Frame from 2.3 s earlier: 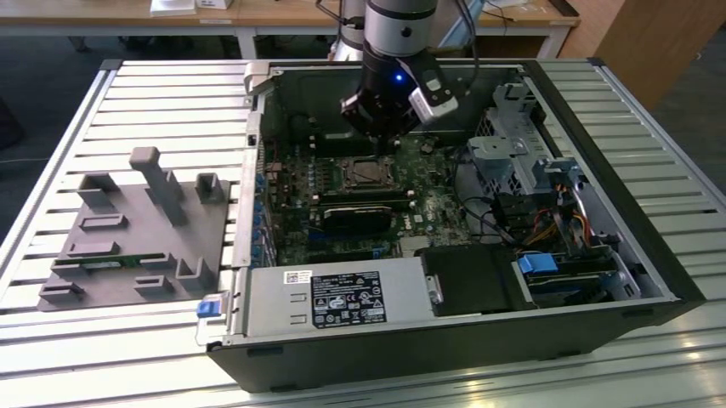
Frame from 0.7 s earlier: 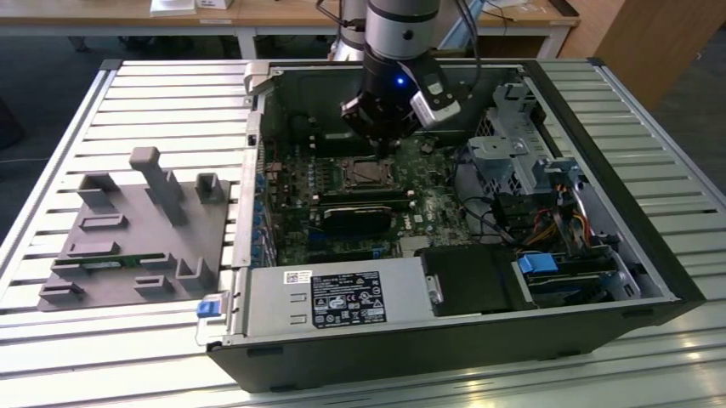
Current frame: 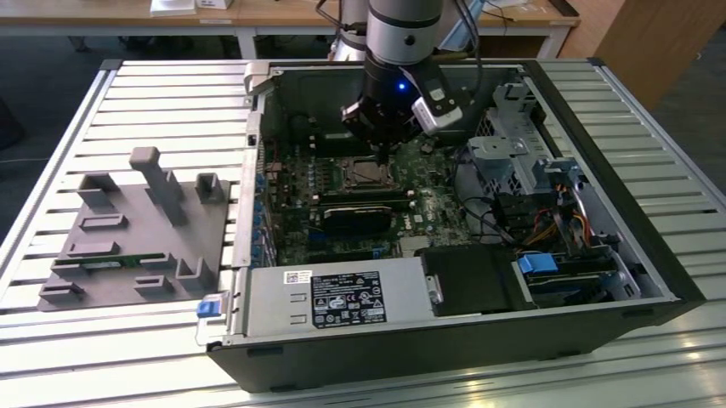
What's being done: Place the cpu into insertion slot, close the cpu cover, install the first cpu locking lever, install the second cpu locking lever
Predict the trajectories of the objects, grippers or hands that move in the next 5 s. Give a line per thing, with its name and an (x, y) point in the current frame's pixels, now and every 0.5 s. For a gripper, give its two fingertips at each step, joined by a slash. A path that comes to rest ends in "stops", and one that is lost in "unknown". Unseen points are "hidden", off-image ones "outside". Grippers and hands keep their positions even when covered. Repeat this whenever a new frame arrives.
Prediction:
gripper: (381, 168)/(380, 168) (381, 169)/(380, 169) (380, 170)/(380, 170) (380, 171)/(380, 171) (381, 173)/(380, 173) (381, 177)/(380, 177) (380, 179)/(380, 179) stops

